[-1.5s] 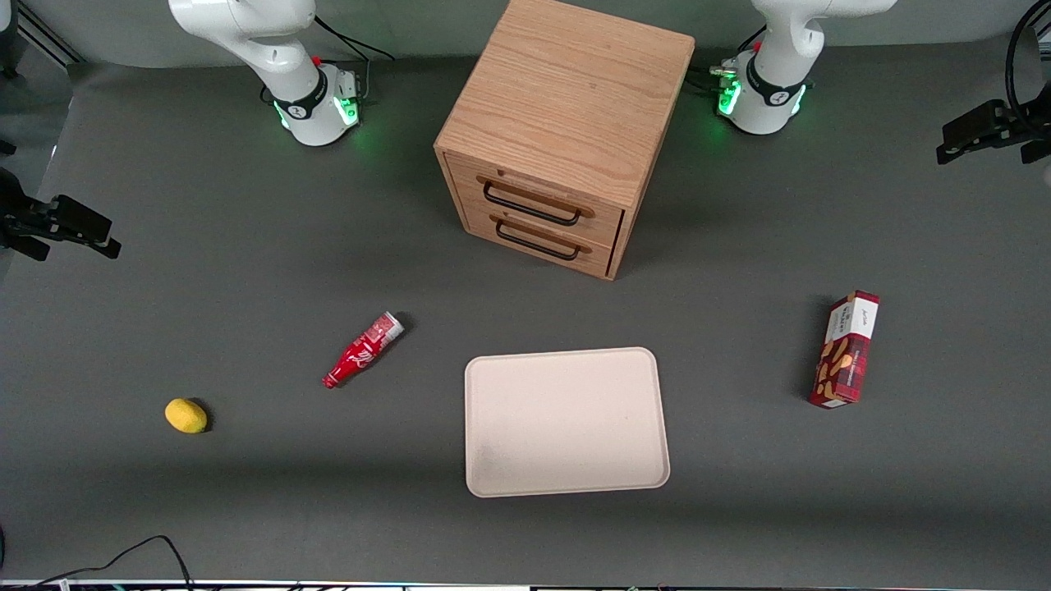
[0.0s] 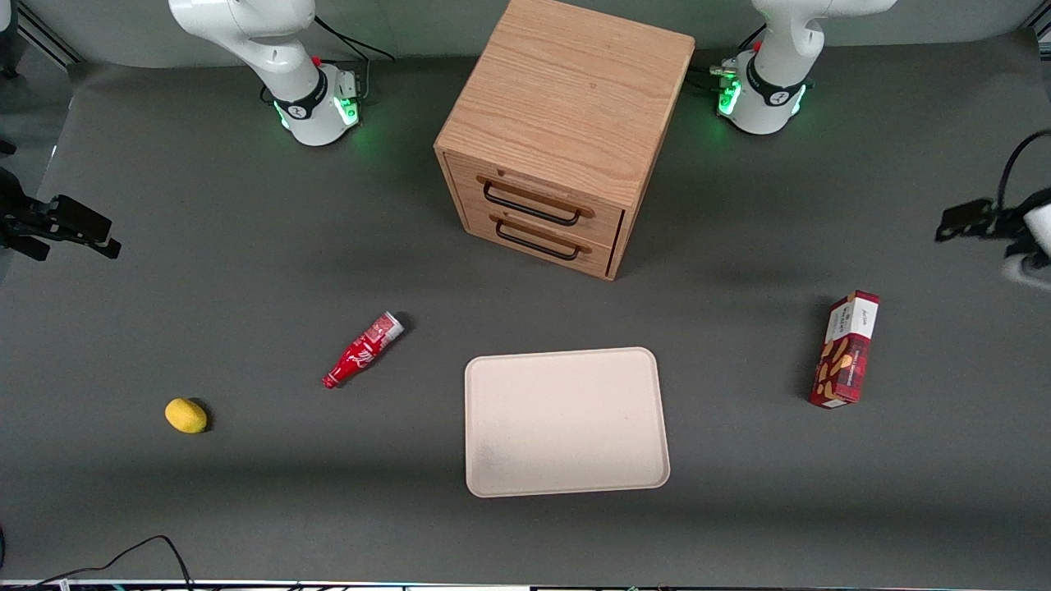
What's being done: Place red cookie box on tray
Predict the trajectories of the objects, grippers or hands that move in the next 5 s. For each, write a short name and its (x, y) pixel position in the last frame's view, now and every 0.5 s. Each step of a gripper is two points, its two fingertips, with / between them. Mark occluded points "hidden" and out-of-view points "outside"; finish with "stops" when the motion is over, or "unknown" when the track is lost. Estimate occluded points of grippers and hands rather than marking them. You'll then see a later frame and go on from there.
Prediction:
red cookie box: (844, 350) (844, 350) (844, 350) (844, 350) (864, 344) (902, 310) (851, 279) (727, 335) (669, 393) (657, 409) (652, 408)
gripper: (938, 237)/(1003, 254) (855, 308)/(902, 328) (836, 333)/(880, 352) (838, 343)/(852, 349) (849, 344)/(860, 349) (927, 297)/(941, 301) (826, 258)/(842, 259) (697, 341)/(711, 341) (662, 391)/(674, 390) (640, 406)/(652, 405) (641, 401)/(653, 400)

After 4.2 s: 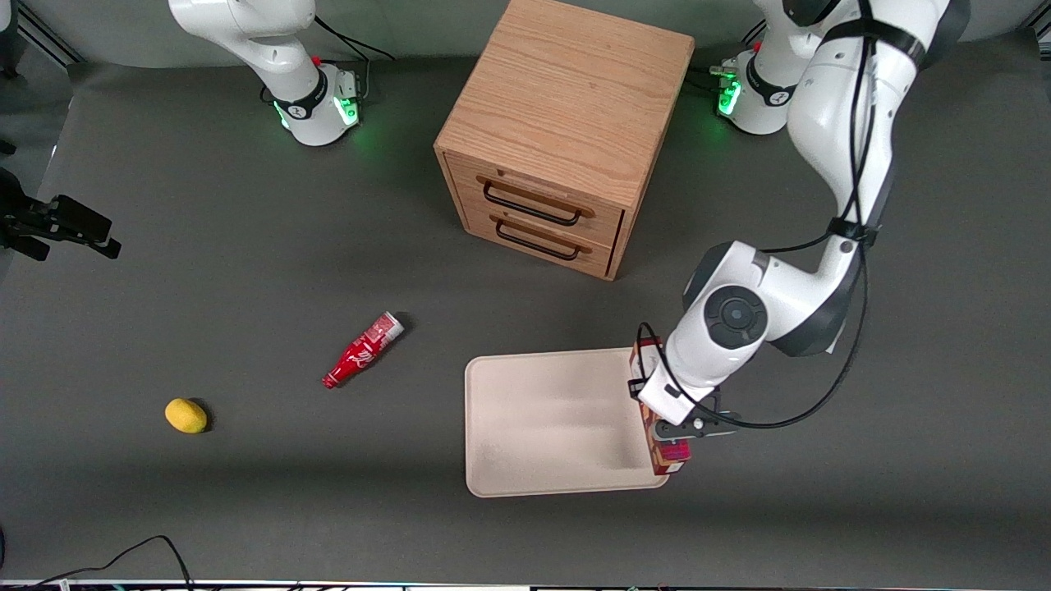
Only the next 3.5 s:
gripper: (649, 401)/(661, 400) (641, 406)/(653, 405) (640, 400)/(653, 400) (630, 402)/(668, 398) (657, 387)/(711, 378) (766, 321)/(830, 304) (922, 210)/(996, 202) (923, 173)/(992, 168)

